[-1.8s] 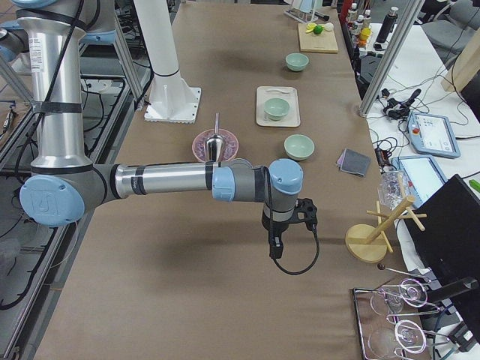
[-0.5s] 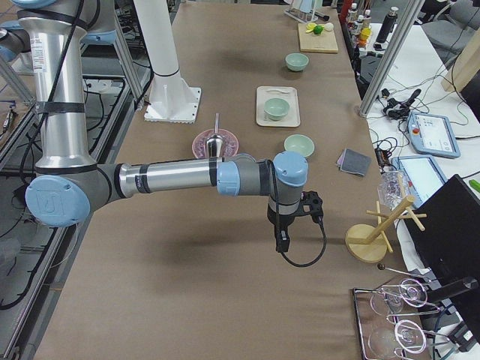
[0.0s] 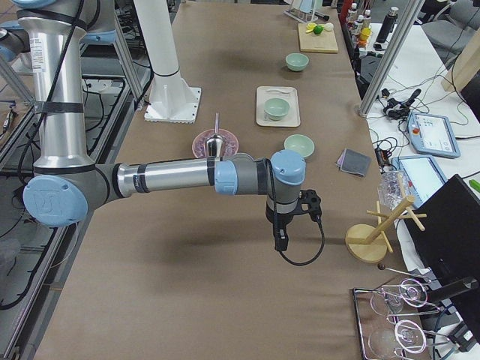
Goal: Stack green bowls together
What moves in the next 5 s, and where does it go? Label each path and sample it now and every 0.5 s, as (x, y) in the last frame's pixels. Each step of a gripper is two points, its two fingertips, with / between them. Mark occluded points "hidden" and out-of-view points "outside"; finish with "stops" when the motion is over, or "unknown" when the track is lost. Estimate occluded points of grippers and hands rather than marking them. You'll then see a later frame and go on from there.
green bowl: (297, 62) (297, 62) (297, 62) (297, 62) (297, 62) (297, 62) (297, 62) (297, 62) (301, 56) (306, 47) (307, 45)
robot's left gripper: outside outside outside outside (287, 4)/(288, 11) (290, 36)/(293, 44) (292, 48)/(295, 56) (292, 56)/(293, 60) (298, 48)/(298, 48) (305, 37)/(305, 37) (297, 41)/(297, 42)
robot's right gripper: (274, 222)/(278, 248) (275, 219)/(279, 245) (276, 217)/(280, 243) (276, 217)/(280, 242) (277, 214)/(282, 239) (285, 203)/(288, 227) (296, 182)/(299, 203) (300, 171)/(302, 191) (301, 161)/(302, 179) (302, 155)/(303, 172) (301, 156)/(302, 172)

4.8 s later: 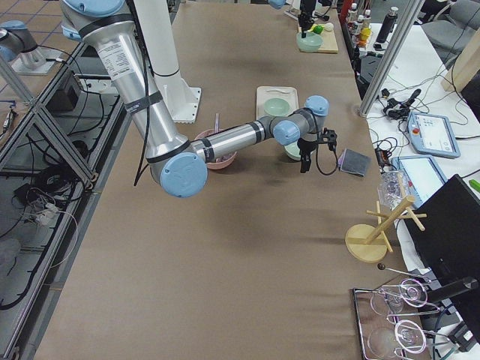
green bowl: (309, 42) (304, 49) (299, 56) (294, 65) (291, 79) (287, 90) (284, 95) (280, 100) (277, 103) stops
green bowl: (299, 147) (299, 147) (299, 147) (301, 145) (308, 139) (312, 134) (313, 133) (313, 131) (314, 129) (314, 125) (306, 112)
robot's left gripper: (302, 37)/(302, 37) (293, 46)/(293, 47) (290, 50)/(290, 51) (285, 59)/(285, 59) (283, 76)/(283, 77) (279, 87)/(279, 88) (272, 95)/(272, 95) (271, 96)/(272, 97) (273, 96)/(274, 97) (275, 90)/(280, 96) (281, 62)/(286, 69)
robot's right gripper: (301, 156)/(303, 172) (299, 154)/(301, 169) (295, 155)/(297, 168) (297, 157)/(297, 160) (307, 151)/(307, 152) (311, 147)/(311, 148) (312, 145)/(312, 146) (312, 145)/(312, 146) (312, 144)/(312, 145) (312, 141)/(312, 142) (308, 125)/(308, 126)

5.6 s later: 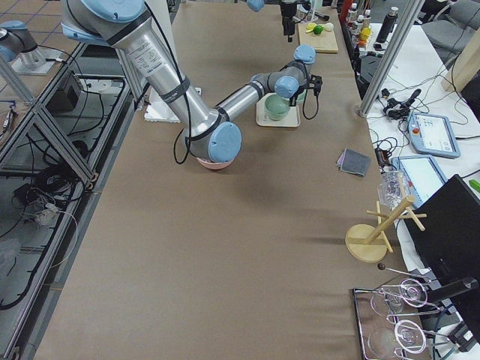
green bowl: (293, 92) (281, 102) stops
robot's left gripper: (285, 35)/(289, 42) (286, 33)/(290, 39) (286, 33)/(290, 39) (286, 33)/(290, 40) (286, 33)/(290, 40) (286, 33)/(290, 39) (287, 29)/(291, 35) (289, 1)/(291, 8) outside outside outside
robot's right gripper: (291, 106)/(291, 106) (282, 106)/(282, 107) (280, 107)/(280, 108) (280, 110)/(280, 111) (279, 112)/(278, 112) (278, 111)/(277, 112) (287, 100)/(285, 112) (285, 113)/(285, 129) (278, 182)/(285, 203) (263, 241)/(266, 269) (258, 246)/(261, 275)

